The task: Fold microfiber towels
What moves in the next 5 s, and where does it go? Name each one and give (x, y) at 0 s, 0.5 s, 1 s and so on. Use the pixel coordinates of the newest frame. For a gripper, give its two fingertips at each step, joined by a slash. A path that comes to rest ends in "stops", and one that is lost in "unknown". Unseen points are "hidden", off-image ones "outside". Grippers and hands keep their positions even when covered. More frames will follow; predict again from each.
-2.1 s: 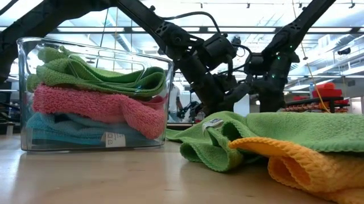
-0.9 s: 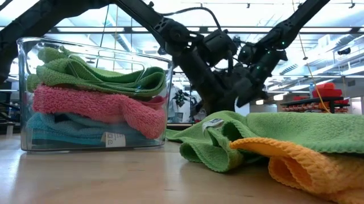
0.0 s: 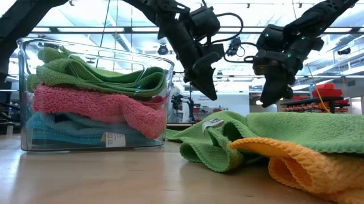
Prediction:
robot's left gripper: (215, 100)/(216, 100) (225, 107)/(226, 107) (216, 115)/(216, 115) (222, 103)/(222, 103) (216, 101)/(216, 101) (220, 97)/(220, 96) (218, 98)/(218, 97) (217, 98)/(217, 98) (215, 99)/(215, 98) (213, 99)/(214, 99) (213, 96)/(214, 96)
robot's right gripper: (262, 102)/(264, 107) (253, 116)/(253, 119) (254, 124)/(255, 126) (283, 134)/(283, 137) (262, 109)/(263, 111) (254, 109)/(258, 112) (247, 121)/(251, 125) (253, 131)/(252, 133) (254, 135)/(254, 136) (251, 121)/(251, 121) (251, 117)/(251, 118)

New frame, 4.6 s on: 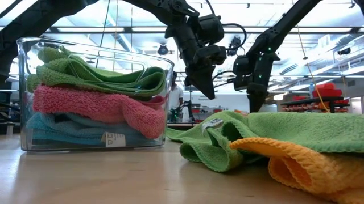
folded orange towel: (242, 123) (244, 123) (247, 122) (249, 121) (251, 119) (251, 121) hidden (250, 125) stops
robot's left gripper: (213, 99)/(214, 98) (213, 94)/(214, 93) (210, 89)/(211, 88) (210, 88)/(210, 88) (209, 89)/(209, 89) (209, 88)/(209, 88) (208, 89)/(208, 89) (208, 90)/(208, 89) (194, 87)/(195, 87) (198, 86)/(198, 85) (199, 85)/(199, 84)
robot's right gripper: (252, 118)/(252, 118) (249, 118)/(249, 118) (251, 123)/(252, 123) (254, 124)/(254, 124) (252, 116)/(252, 116) (255, 123)/(255, 123) (260, 131)/(261, 133) (253, 106)/(254, 112) (249, 110)/(251, 115) (254, 118)/(255, 127) (256, 118)/(254, 129)

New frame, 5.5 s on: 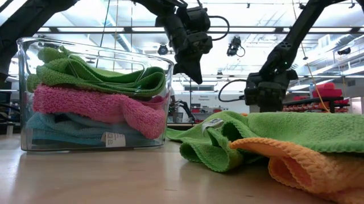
folded orange towel: (250, 125) (249, 124) (247, 124) (247, 111) (230, 78) (199, 36) (180, 19) (187, 10) (199, 9) (201, 3) (205, 4)
robot's left gripper: (201, 84)/(201, 83) (202, 83)/(203, 83) (202, 83)/(202, 83) (196, 71)/(196, 70) (196, 45)/(196, 44) (170, 7)/(170, 7) outside (136, 14)/outside (161, 28)/outside (197, 25)/outside (201, 7)/outside
robot's right gripper: (260, 125)/(261, 133) (259, 122)/(260, 133) (259, 132)/(259, 134) (255, 113)/(254, 114) (244, 82)/(243, 82) (213, 34)/(212, 35) (178, 21)/(178, 22) (193, 7)/(193, 9) (206, 5)/(205, 6) outside outside/(212, 2)

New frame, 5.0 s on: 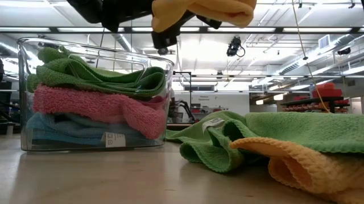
folded orange towel: (205, 4) (206, 5) (202, 10) (201, 10) (198, 11) (164, 29) (128, 30) (110, 47) (97, 52) (93, 55) (93, 57)
robot's left gripper: (201, 7)/outside (201, 17)/outside (201, 16)/outside (200, 6)/(200, 3) (196, 7)/(197, 3) (167, 29)/(168, 26) (130, 31)/(132, 29) (117, 49)/(120, 45) (102, 62)/(117, 42) (81, 50)/(94, 33) (131, 45)/(140, 33)
robot's right gripper: outside/(212, 2) (214, 1)/(213, 3) (210, 11)/(210, 13) (211, 9)/(210, 11) (223, 1)/(218, 22) (231, 3)/(226, 21) (228, 10)/(223, 25) (227, 10)/(223, 25) (229, 5)/(225, 22) stops

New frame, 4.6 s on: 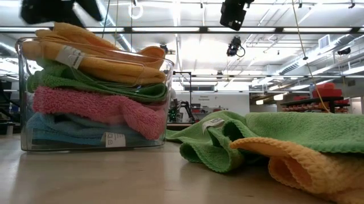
green microfiber towel: (267, 137) (267, 137) (267, 137) (267, 137) (267, 137) (268, 136) (255, 116) (237, 91) (220, 66) (225, 66) (226, 68)
crumpled orange towel: (313, 169) (313, 169) (313, 169) (313, 169) (313, 169) (312, 168) (311, 166) (310, 164) stops
robot's left gripper: (88, 41)/(100, 24) (140, 53)/(148, 43) (143, 74)/(148, 69) (155, 11)/(159, 2) outside outside outside outside outside outside outside
robot's right gripper: (228, 4)/(224, 21) (227, 6)/(223, 22) (227, 6)/(224, 23) (223, 46)/(221, 59) (233, 101)/(231, 105) (253, 126)/(251, 127) (234, 100)/(234, 100) (208, 20)/(208, 21) outside outside outside

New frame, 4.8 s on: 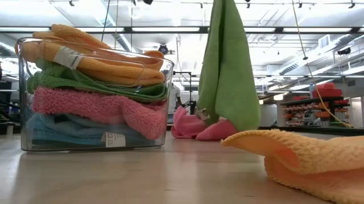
green microfiber towel: (229, 70) (223, 65) (216, 51) (211, 34) (225, 35) (221, 35) (222, 36) (224, 38) (214, 56) (197, 79) (195, 83)
robot's left gripper: outside outside outside outside outside outside outside (198, 2)/outside (200, 2)/(200, 1) (192, 5)/(192, 5) (206, 15)/(206, 15)
robot's right gripper: outside outside outside outside outside outside outside outside outside (221, 4)/(220, 12) outside/(213, 10)

